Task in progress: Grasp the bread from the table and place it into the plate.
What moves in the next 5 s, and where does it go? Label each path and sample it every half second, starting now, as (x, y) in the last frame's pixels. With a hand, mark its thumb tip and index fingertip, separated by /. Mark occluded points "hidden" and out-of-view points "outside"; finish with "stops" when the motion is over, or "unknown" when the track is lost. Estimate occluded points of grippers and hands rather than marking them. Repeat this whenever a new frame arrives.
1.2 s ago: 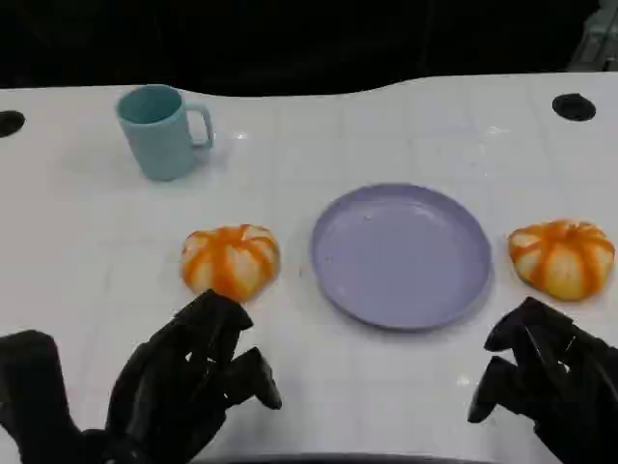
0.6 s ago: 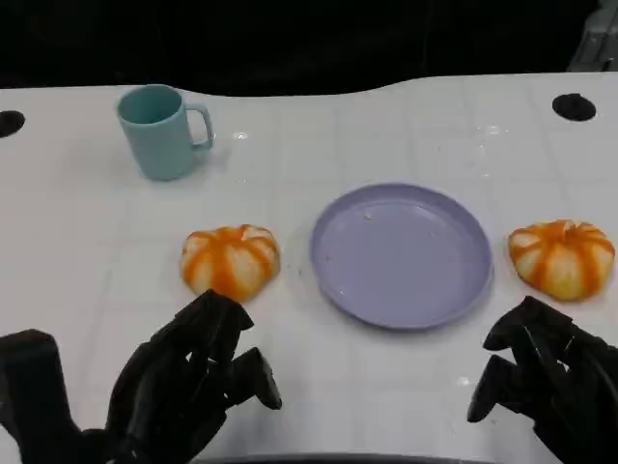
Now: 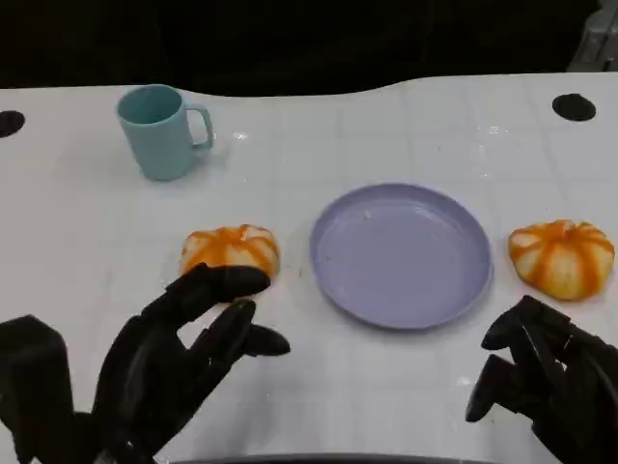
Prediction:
orange-striped bread bun: (230, 263) (230, 263) (230, 263) (230, 263) (230, 263) (231, 263) (235, 262) (237, 241) (285, 198) (364, 164) (398, 199)
left black robot hand: (288, 348)/(268, 281) (272, 339)/(278, 242) (252, 329)/(283, 209) (235, 314)/(271, 214) (226, 303)/(256, 222) (225, 298)/(249, 230) (228, 296)/(252, 234) (234, 279)/(248, 220) (282, 237)/(291, 180) (357, 202)/(367, 145) (387, 235)/(404, 177)

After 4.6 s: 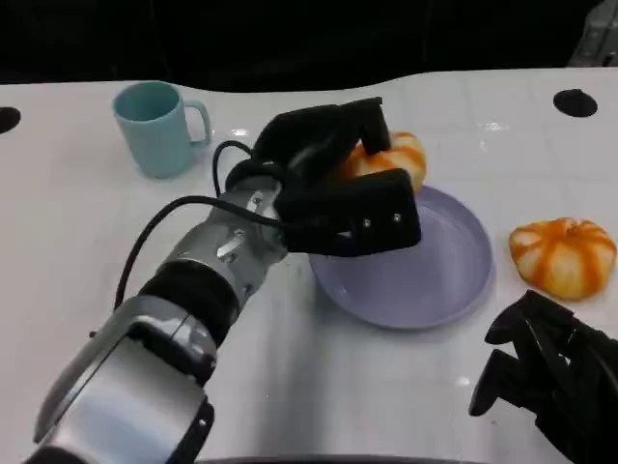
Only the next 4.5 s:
orange-striped bread bun: (379, 168) (403, 207) (413, 230) (399, 254) (387, 274) stops
left black robot hand: (371, 206)/(382, 149) (391, 243)/(409, 184) (396, 257)/(428, 203) (414, 230)/(430, 163) (419, 202)/(425, 131) (375, 217)/(380, 158) (333, 301)/(319, 227) (302, 360)/(277, 283) (293, 383)/(265, 306) (286, 401)/(256, 325)

